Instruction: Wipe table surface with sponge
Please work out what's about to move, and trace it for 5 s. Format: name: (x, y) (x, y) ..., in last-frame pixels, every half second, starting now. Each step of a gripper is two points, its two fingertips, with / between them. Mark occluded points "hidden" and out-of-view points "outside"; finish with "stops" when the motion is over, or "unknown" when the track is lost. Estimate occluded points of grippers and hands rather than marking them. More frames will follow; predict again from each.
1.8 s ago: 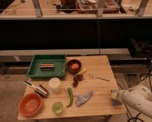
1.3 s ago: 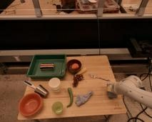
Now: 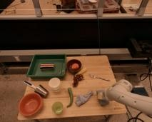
blue-gray sponge: (103, 98) (104, 95) (105, 93) (105, 92) (100, 95) (103, 99) (110, 101) (111, 94) (109, 88) (102, 91) (101, 96)
robot's right gripper: (105, 96)/(98, 97) (113, 98)/(107, 98) (113, 92)/(107, 92) (107, 90)/(100, 89) (102, 93)/(95, 94) (105, 98)/(99, 98) (113, 100)/(106, 100) (114, 92)/(107, 92) (111, 87)/(105, 86) (103, 88)/(96, 89) (103, 94)/(96, 95)

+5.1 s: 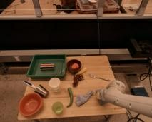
blue-gray sponge: (101, 97) (106, 97) (111, 96) (113, 95) (108, 95) (103, 96) (99, 99) (107, 101) (112, 99) (112, 93) (111, 90)
robot's right gripper: (104, 95)/(97, 96) (110, 98)/(103, 99) (115, 98)/(108, 98) (116, 92)/(109, 92) (113, 88)/(106, 88) (103, 90)/(97, 90) (101, 96)/(94, 98) (108, 100)/(101, 101) (116, 98)/(109, 99) (116, 92)/(109, 92) (113, 87)/(106, 88)

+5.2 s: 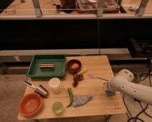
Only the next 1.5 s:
blue-gray sponge: (109, 89) (102, 92) (104, 97) (106, 101)
robot's right gripper: (111, 87)/(104, 88) (104, 90)/(97, 91) (103, 95)/(97, 97) (109, 99)/(102, 100)

